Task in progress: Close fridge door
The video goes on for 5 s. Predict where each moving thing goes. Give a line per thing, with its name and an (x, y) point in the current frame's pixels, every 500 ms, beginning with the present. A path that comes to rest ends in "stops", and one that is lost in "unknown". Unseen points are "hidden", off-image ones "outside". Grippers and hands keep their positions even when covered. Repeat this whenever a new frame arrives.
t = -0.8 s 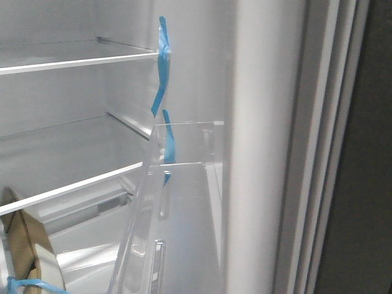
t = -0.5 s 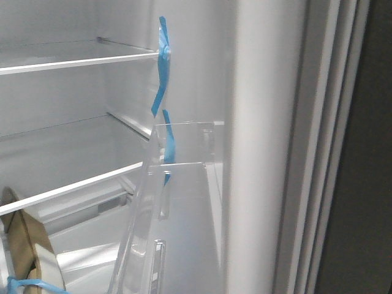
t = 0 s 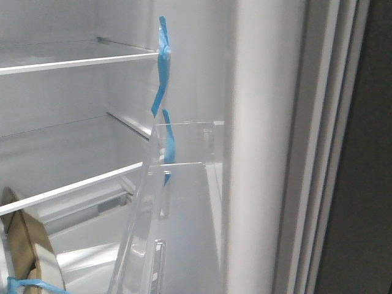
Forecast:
dark gray fridge door: (276, 153) (277, 153) (257, 151) (205, 149) (125, 146) (125, 146) (121, 146) stops

